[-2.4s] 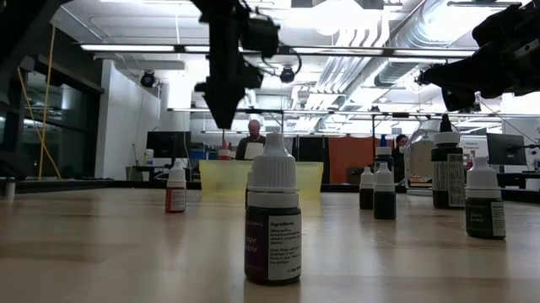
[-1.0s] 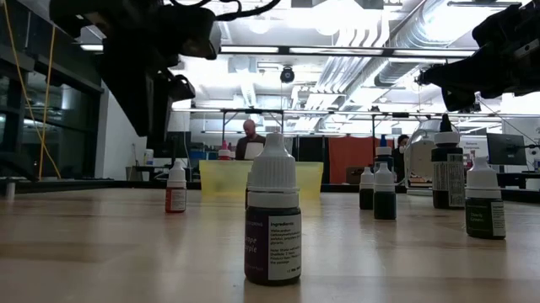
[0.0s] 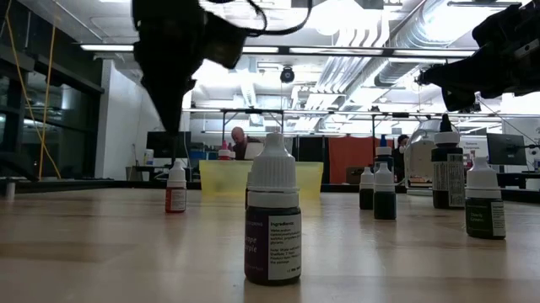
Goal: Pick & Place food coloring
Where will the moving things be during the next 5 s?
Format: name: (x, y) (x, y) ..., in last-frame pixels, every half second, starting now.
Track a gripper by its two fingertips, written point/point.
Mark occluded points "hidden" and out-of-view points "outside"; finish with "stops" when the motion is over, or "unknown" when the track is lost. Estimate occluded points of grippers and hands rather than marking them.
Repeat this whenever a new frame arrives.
red food coloring bottle: (176, 186) (176, 186) (176, 186) (176, 186) (176, 186) (180, 177) (199, 143) (222, 120) (229, 132) (225, 145) (221, 161)
robot's left gripper: (175, 137)/(175, 134) (176, 157)/(176, 155) (183, 163)/(184, 163) (182, 184)/(182, 185) (177, 186)/(176, 187) (178, 185)/(177, 186) (200, 139)/(199, 138) (230, 114)/(231, 113) (231, 129)/(233, 128) (225, 137)/(228, 137) (221, 157)/(224, 157)

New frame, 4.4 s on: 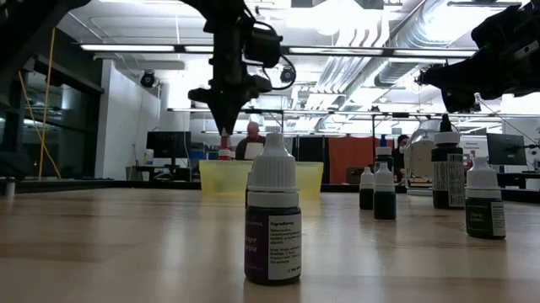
red food coloring bottle: (225, 141) (222, 158) (217, 174) (217, 181) stops
robot's left gripper: (225, 135)/(227, 135) (221, 154)/(224, 154) (217, 170)/(220, 170) (215, 173)/(218, 174) (219, 180)/(222, 181) (218, 178)/(230, 179) (226, 156)/(239, 157) (235, 131)/(246, 129) (217, 101)/(224, 98) (184, 93)/(188, 88) (130, 84)/(133, 77)

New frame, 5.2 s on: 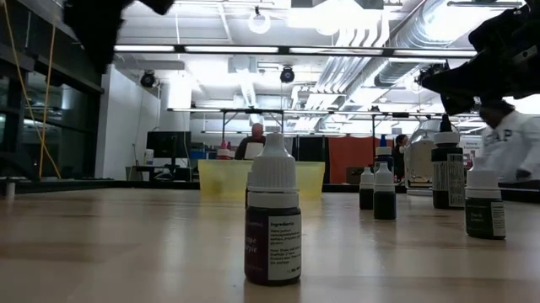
dark food coloring bottle: hidden hidden hidden hidden hidden hidden hidden hidden hidden (169, 82) (222, 103)
robot's left gripper: (102, 74)/(107, 66) outside/(9, 20) outside outside outside outside outside outside outside (177, 70)/(178, 69) (229, 107)/(230, 107)

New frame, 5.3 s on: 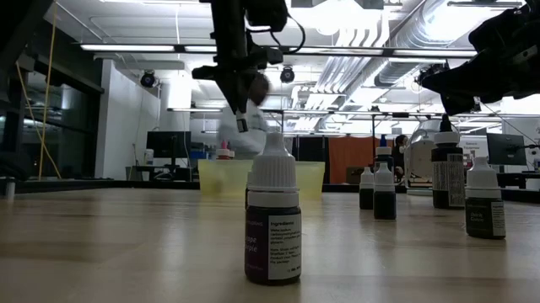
dark food coloring bottle: (240, 117) (240, 147) (235, 168) (234, 177) (233, 182) stops
robot's left gripper: (239, 114)/(241, 114) (240, 141)/(241, 141) (235, 160)/(236, 161) (232, 169)/(234, 169) (233, 173)/(235, 174) (231, 173)/(236, 174) (235, 169)/(240, 170) (246, 151)/(250, 151) (255, 117)/(267, 113) (240, 92)/(250, 83) (252, 85)/(253, 73)

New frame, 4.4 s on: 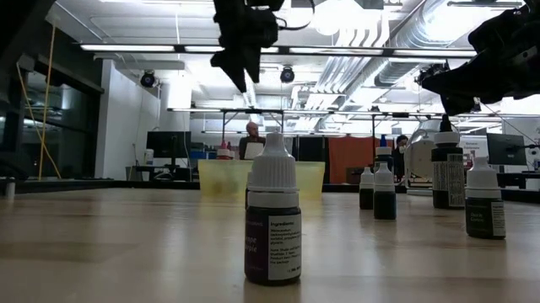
dark food coloring bottle: (255, 186) (255, 186) (255, 186) (255, 186) (255, 186) (255, 186) (255, 186) hidden hidden hidden (276, 96)
robot's left gripper: (244, 93)/(255, 85) (246, 83)/(251, 71) (252, 121)/(234, 114) (270, 146)/(242, 138) (271, 173)/(243, 169) (263, 184)/(244, 183) (263, 184)/(245, 182) (262, 184)/(247, 182) (261, 184)/(253, 183) (260, 197)/(255, 197) (278, 127)/(277, 126)

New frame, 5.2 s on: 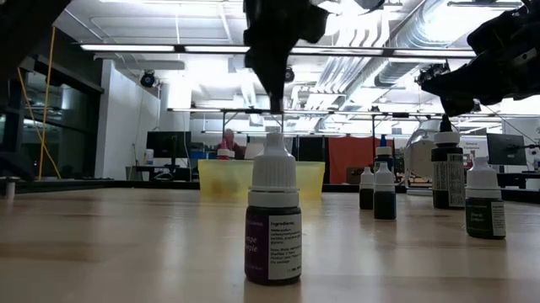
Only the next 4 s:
dark food coloring bottle: (276, 96) (269, 107) (268, 126) (267, 141) hidden hidden hidden hidden hidden
robot's left gripper: (276, 103)/(278, 101) (268, 113)/(272, 111) (264, 127)/(267, 127) (265, 147)/(269, 146) (261, 170)/(265, 170) (256, 179)/(260, 180) (252, 185)/(258, 185) (255, 181)/(268, 182) (277, 143)/(286, 141)

